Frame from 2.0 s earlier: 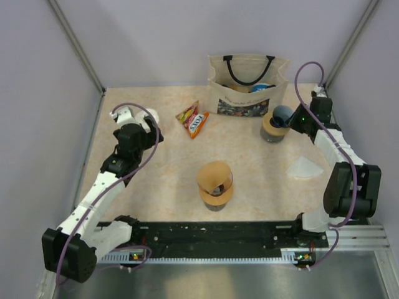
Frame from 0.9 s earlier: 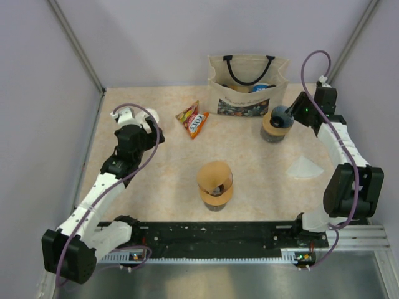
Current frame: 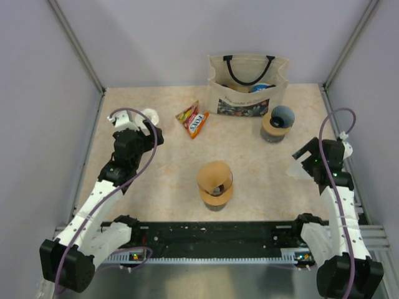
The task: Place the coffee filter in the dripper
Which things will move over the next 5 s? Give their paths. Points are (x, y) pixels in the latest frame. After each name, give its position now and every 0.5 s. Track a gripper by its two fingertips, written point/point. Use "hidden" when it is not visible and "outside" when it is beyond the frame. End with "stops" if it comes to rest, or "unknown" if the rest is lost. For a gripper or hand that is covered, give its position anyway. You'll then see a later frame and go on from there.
white paper coffee filter: (305, 168) (305, 168) (304, 168) (303, 168) (303, 168) (304, 167) (303, 166) (302, 164) (303, 162) (309, 155) (300, 116)
robot's left gripper: (140, 138)/(160, 130) (140, 138)/(159, 130) (140, 138)/(159, 130) (139, 138)/(159, 130) (139, 138)/(159, 130) (139, 138)/(159, 130) (140, 138)/(159, 130) (140, 138)/(160, 130) (140, 138)/(160, 130) (141, 138)/(161, 131) (155, 130)/(174, 128)
robot's right gripper: (297, 154)/(313, 170) (291, 169)/(302, 186) (294, 162)/(303, 179) (297, 162)/(305, 178) (298, 161)/(306, 177) (298, 162)/(305, 178) (299, 161)/(305, 175) (303, 164)/(305, 171) (307, 167)/(307, 167) (316, 148)/(316, 149) (300, 114)/(300, 114)

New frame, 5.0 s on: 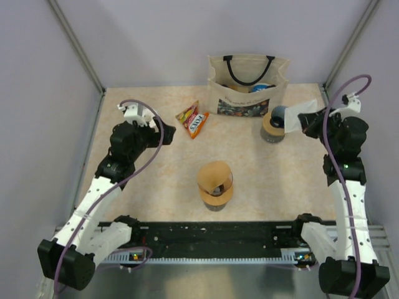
white paper coffee filter: (300, 116) (242, 123) (229, 130) (227, 133) (226, 135) (227, 132) (228, 127) (224, 119) (221, 108) (224, 102) (226, 104)
robot's left gripper: (155, 130)/(174, 128) (176, 114)/(193, 118) (190, 108)/(204, 113) (214, 118)/(225, 129) (221, 127)/(228, 134) (225, 127)/(225, 127) (220, 116)/(220, 116) (218, 112)/(218, 112) (210, 104)/(210, 104) (214, 99)/(214, 99) (216, 101)/(216, 101)
robot's right gripper: (299, 114)/(299, 114) (246, 123)/(246, 123) (235, 134)/(235, 133) (230, 139)/(230, 139) (231, 139)/(230, 139) (231, 140)/(231, 139) (235, 144)/(235, 144) (228, 133)/(233, 114) (240, 102)/(262, 99) (228, 107)/(243, 109) (232, 107)/(239, 108)

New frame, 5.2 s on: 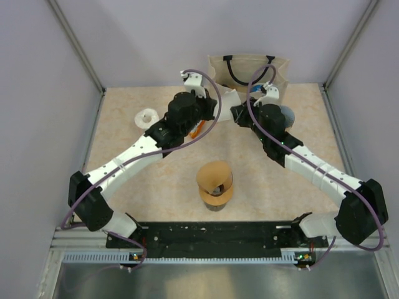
white paper coffee filter: (227, 105) (231, 108) (236, 113) (269, 106) (281, 110) (282, 112) stops
robot's left gripper: (216, 101)/(216, 101) (208, 103)/(208, 103) (211, 108)/(230, 116) (198, 112)/(218, 122) (191, 116)/(213, 124) (190, 116)/(212, 123) (191, 117)/(212, 123) stops
robot's right gripper: (232, 108)/(235, 108) (236, 110)/(236, 110) (244, 110)/(244, 110) (286, 108)/(286, 108) (295, 113)/(295, 113) (292, 118)/(292, 118) (290, 117)/(290, 117) (290, 117)/(293, 119) (291, 111)/(301, 114) (292, 107)/(299, 109) (280, 110)/(287, 111)

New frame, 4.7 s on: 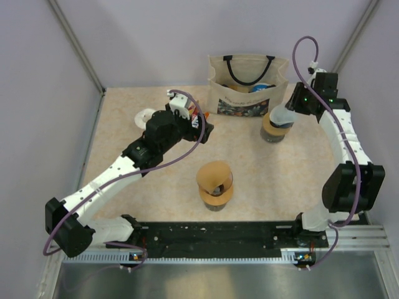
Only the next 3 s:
robot's right gripper: (286, 106)/(293, 108) (279, 108)/(285, 109) (273, 110)/(279, 111) (273, 114)/(279, 115) (277, 108)/(284, 109) (278, 106)/(285, 107) (287, 101)/(310, 106)

